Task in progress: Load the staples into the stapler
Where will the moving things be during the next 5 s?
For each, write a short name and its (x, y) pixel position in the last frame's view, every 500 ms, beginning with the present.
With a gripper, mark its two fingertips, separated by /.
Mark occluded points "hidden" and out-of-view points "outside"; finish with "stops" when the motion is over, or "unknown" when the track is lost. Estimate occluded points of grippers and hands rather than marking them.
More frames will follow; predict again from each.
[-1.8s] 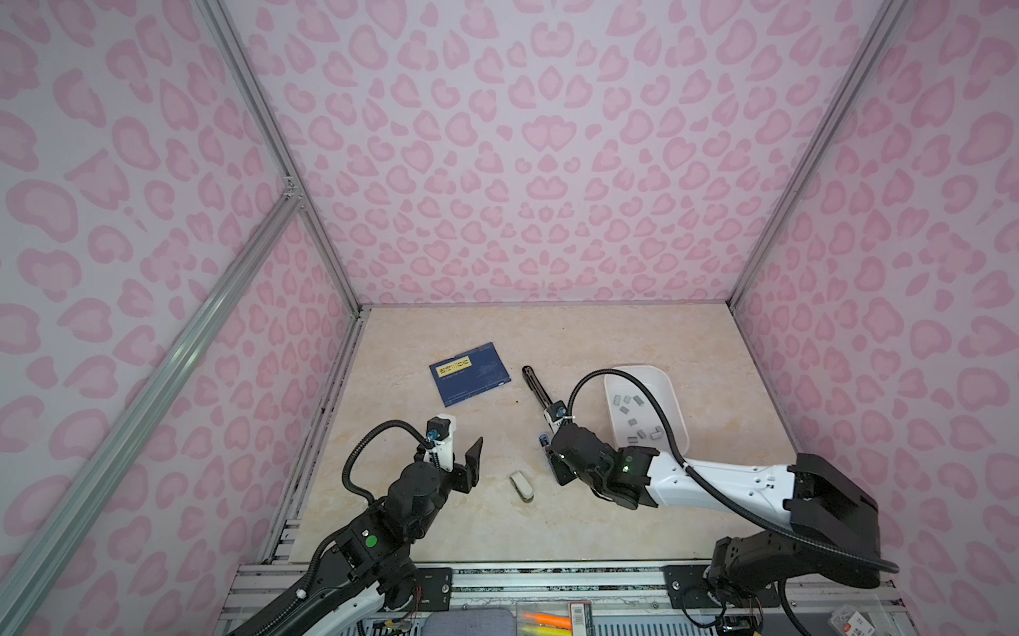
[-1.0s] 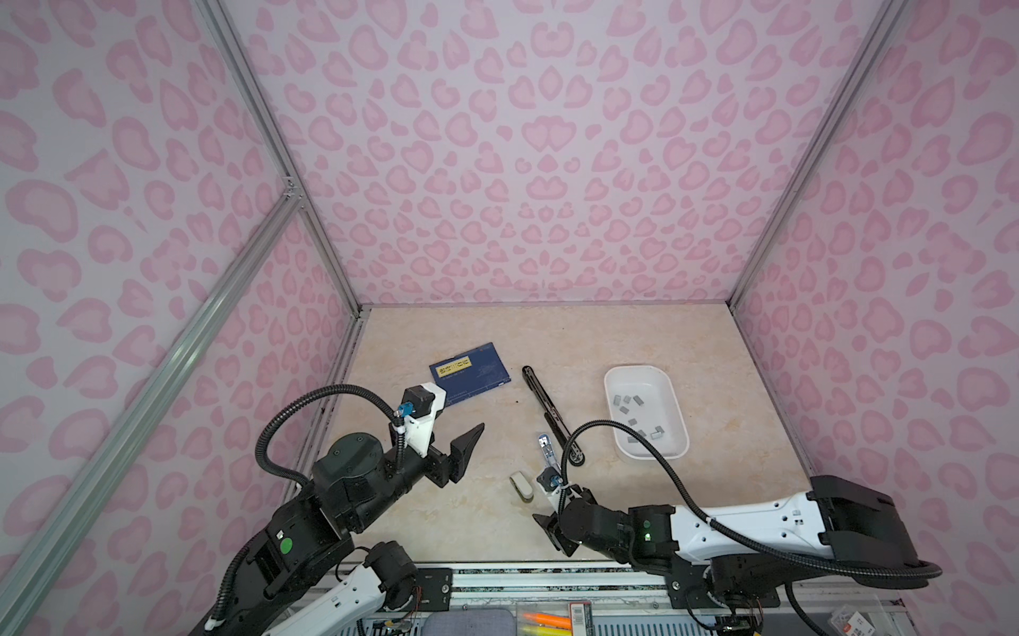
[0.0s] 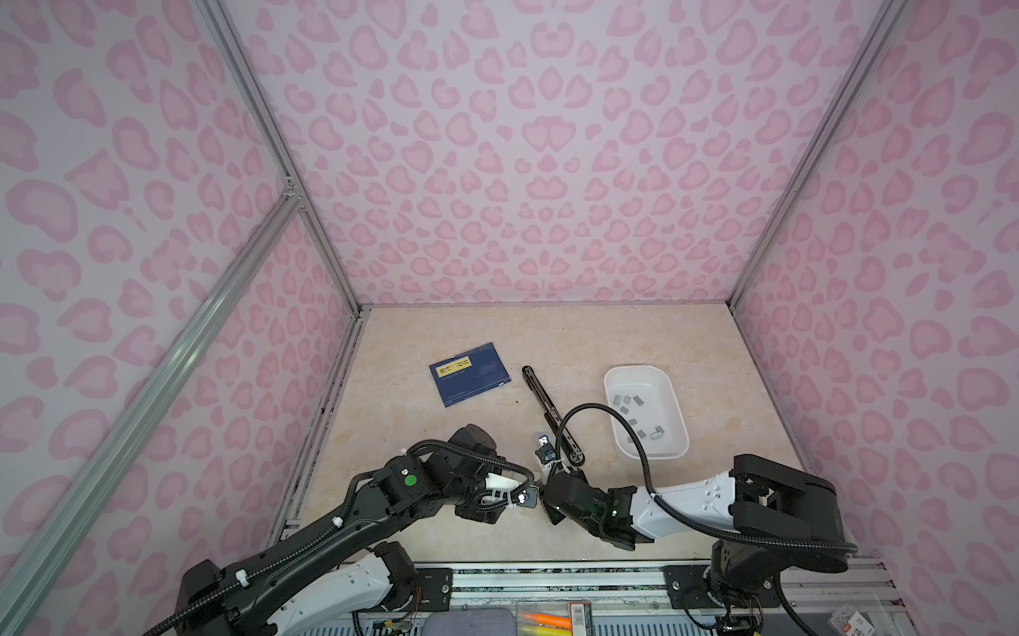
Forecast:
robot's left gripper: (509, 470)/(503, 505) (533, 459)/(528, 492) (537, 454)/(536, 484) (537, 463)/(535, 490) (536, 470)/(535, 487) (542, 475)/(541, 484) (554, 469)/(554, 479) (558, 465)/(557, 476) (561, 466)/(559, 477) (567, 485)/(564, 496) (564, 483)/(561, 495)
robot's right gripper: (535, 486)/(551, 474) (565, 477)/(582, 467) (605, 465)/(623, 459) (602, 473)/(618, 466) (603, 472)/(619, 465) (597, 476)/(612, 469) (568, 476)/(580, 469) (556, 477)/(564, 473) (555, 478)/(563, 473) (547, 484)/(555, 476) (563, 498)/(578, 474)

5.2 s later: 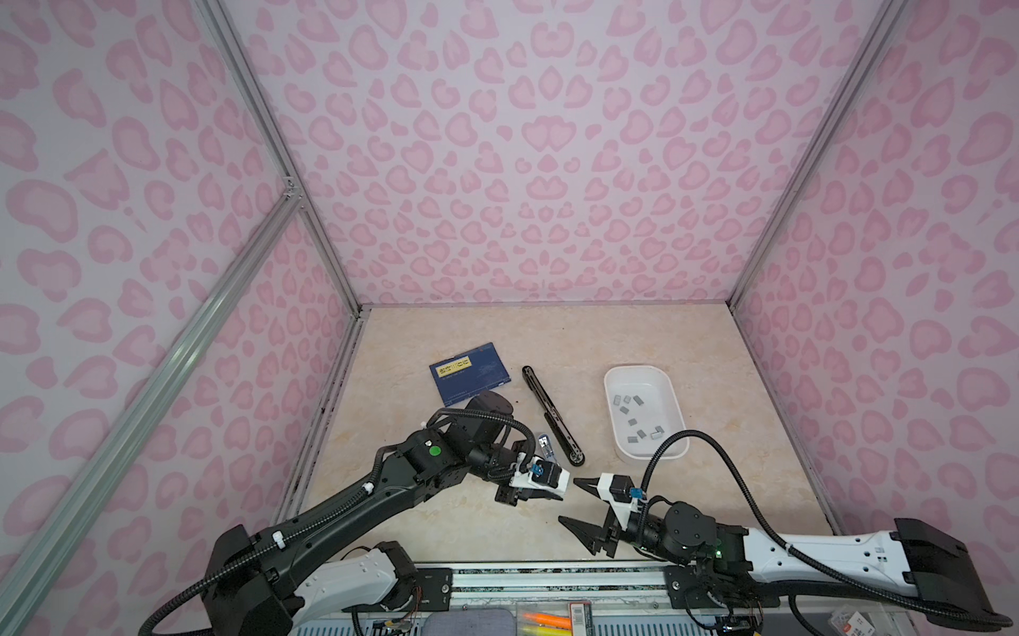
small beige stapler: hidden hidden hidden hidden (551, 458) hidden hidden hidden hidden (533, 471) (533, 471)
robot's left gripper: (564, 485)/(561, 497) (567, 491)/(562, 504) (567, 494)/(562, 507) (567, 492)/(563, 505) (555, 446)/(554, 470) (489, 355)/(506, 370) (481, 350)/(499, 364) (486, 352)/(503, 367) (485, 350)/(503, 365) (416, 302)/(463, 291) (402, 392)/(443, 373)
robot's right gripper: (559, 518)/(573, 483) (544, 516)/(558, 480) (538, 503)/(547, 484) (539, 500)/(545, 487) (551, 483)/(559, 473) (521, 476)/(530, 469) (523, 471)/(532, 466) (525, 475)/(540, 466) (521, 473)/(540, 462) (549, 426)/(578, 418) (615, 393)/(638, 395)

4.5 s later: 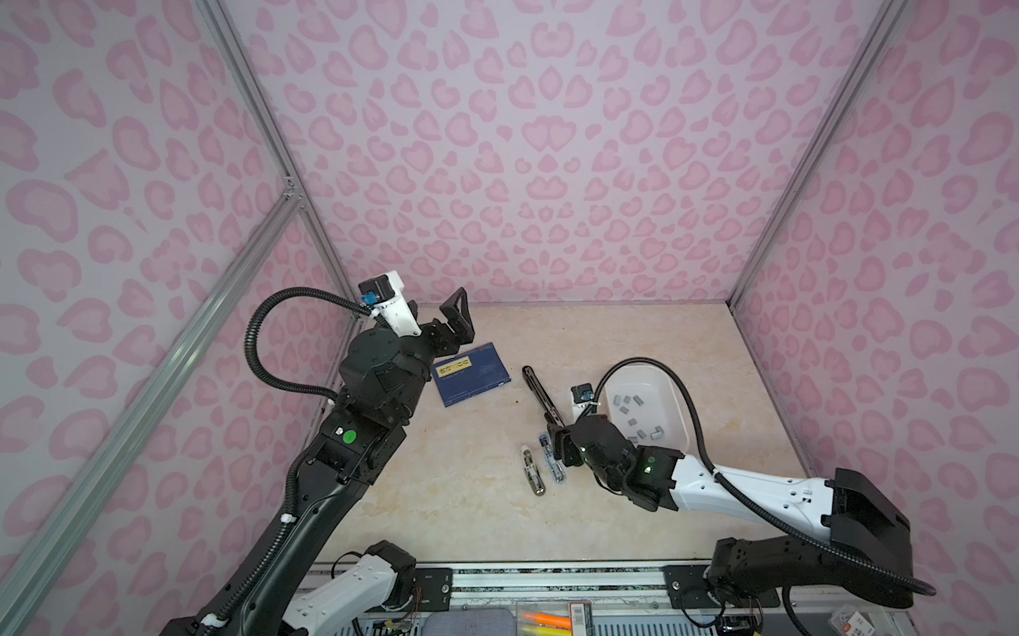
white plastic tray: (645, 412) (645, 412) (645, 412) (643, 412) (631, 428) (627, 436) stops
robot's left gripper: (416, 302)/(463, 291) (402, 392)/(443, 373) (408, 415)/(449, 404) (419, 413)/(460, 406) stops
robot's right gripper: (549, 426)/(578, 418) (615, 393)/(638, 395) (636, 429)/(648, 429) (619, 439)/(629, 439) (614, 460)/(623, 458) (621, 444)/(633, 443) (614, 422)/(628, 420) stops

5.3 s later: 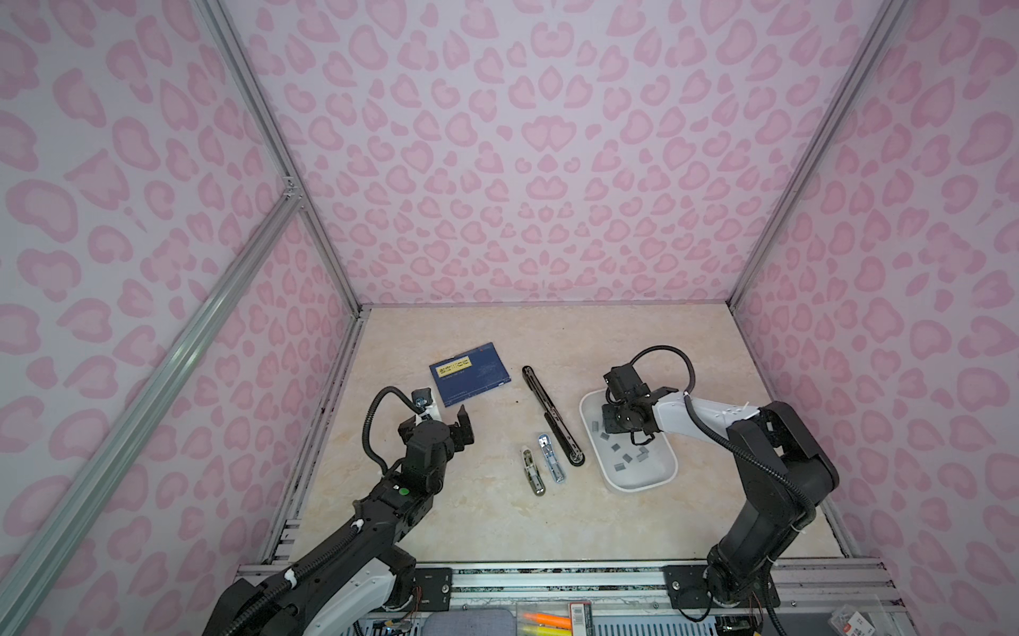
robot's left gripper: (421, 414)/(462, 407) (421, 414)/(462, 407) (418, 417)/(459, 409) (447, 418)/(487, 419) (456, 436)/(492, 445) stops
robot's right gripper: (610, 422)/(621, 421) (613, 422)/(618, 421) (618, 425)/(622, 424) (621, 414)/(625, 414) (587, 409)/(590, 408) (567, 429)/(570, 427) (568, 436)/(570, 434) stops

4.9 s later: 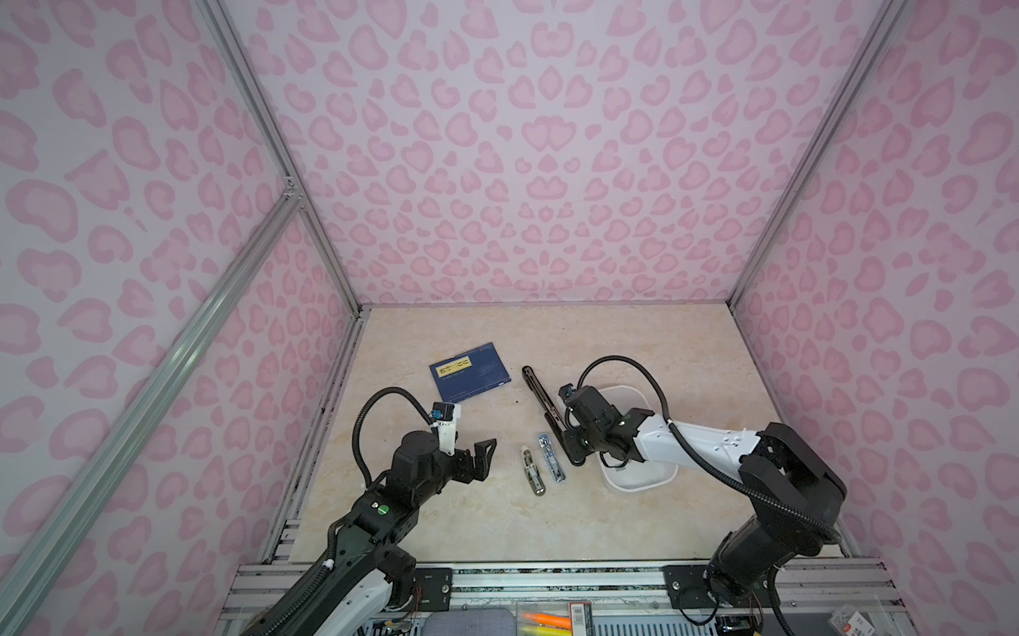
robot's right gripper: (569, 438)/(571, 437) (572, 443)/(574, 442) (572, 448)/(581, 444) (574, 438)/(584, 433) (622, 409)/(631, 408) (610, 423)/(622, 421) (605, 424)/(619, 422) (606, 423)/(615, 422) stops

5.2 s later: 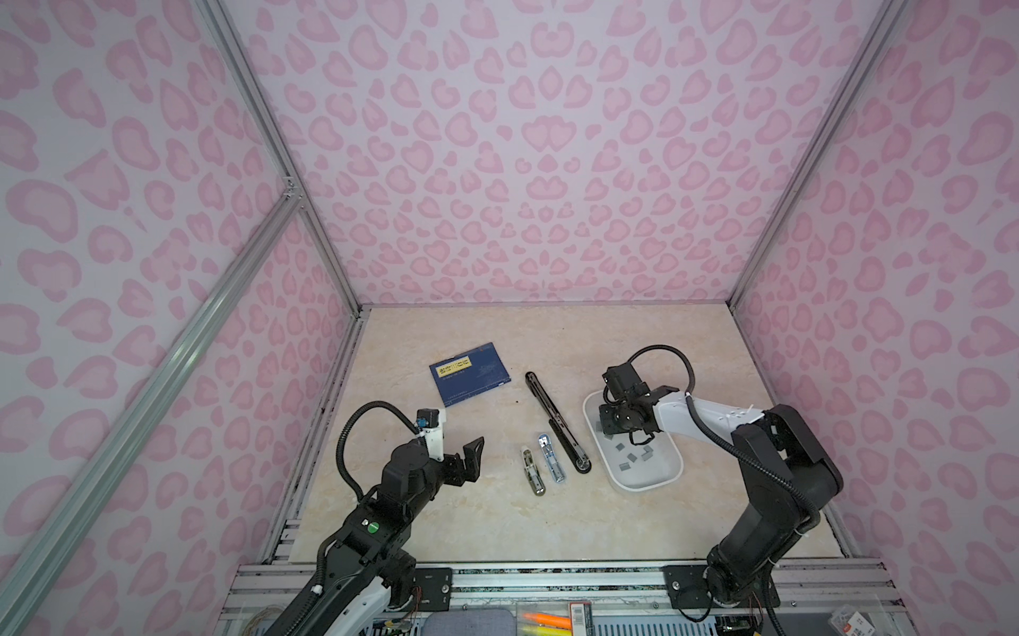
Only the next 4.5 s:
robot's right gripper: (610, 421)/(614, 420) (610, 411)/(614, 411) (570, 442)/(572, 441) (553, 460)/(556, 459) stops

